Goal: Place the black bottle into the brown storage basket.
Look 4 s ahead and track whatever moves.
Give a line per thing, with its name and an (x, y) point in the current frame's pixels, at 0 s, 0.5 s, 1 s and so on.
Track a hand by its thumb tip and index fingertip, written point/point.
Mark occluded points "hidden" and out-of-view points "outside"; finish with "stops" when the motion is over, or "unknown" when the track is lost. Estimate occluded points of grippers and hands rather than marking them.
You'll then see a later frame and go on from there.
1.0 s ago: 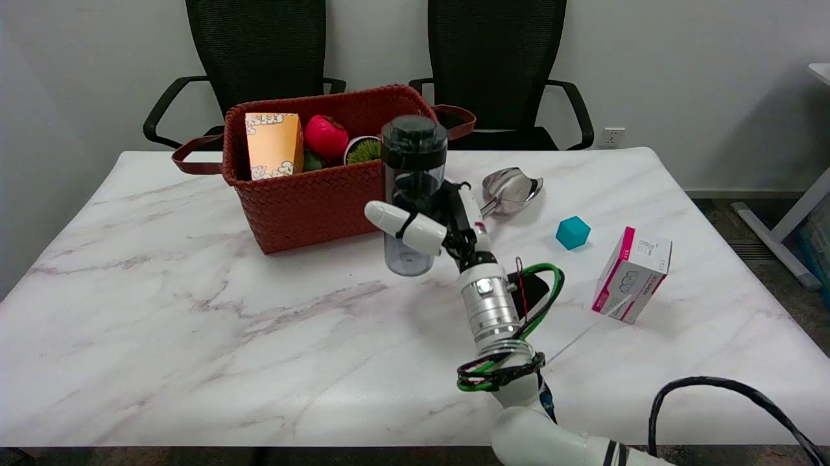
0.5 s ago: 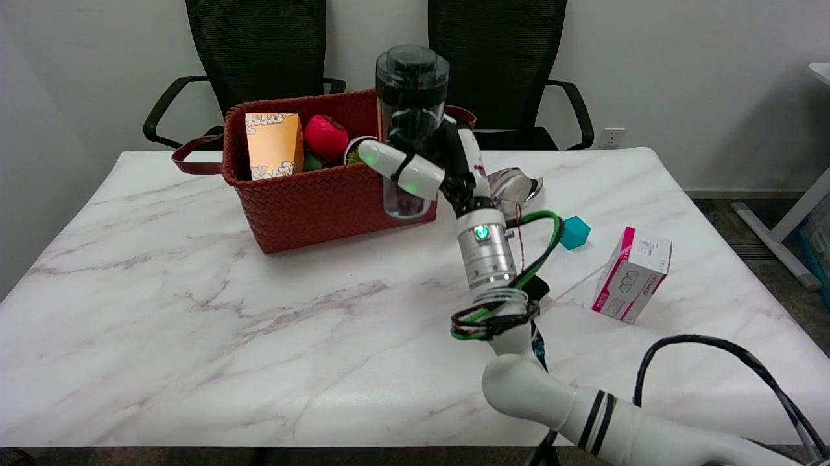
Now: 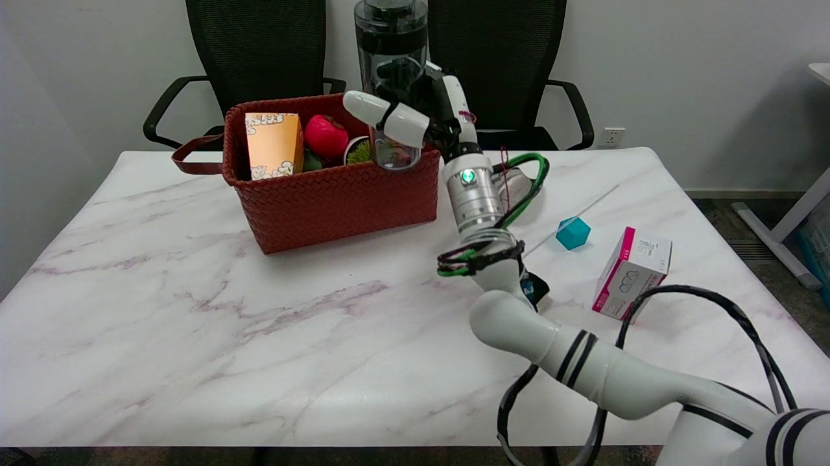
translucent black bottle: (393, 76) (367, 57) (341, 61) (314, 66) (292, 83) (288, 105) (294, 149) (295, 159) (294, 159)
white robot hand: (348, 100)/(385, 70) (323, 76)/(361, 48) (298, 81)/(337, 51) (274, 87)/(313, 56) (254, 106)/(292, 74) (254, 128)/(293, 89) (251, 129)/(309, 74) (251, 101)/(310, 54) (307, 55)/(367, 10)

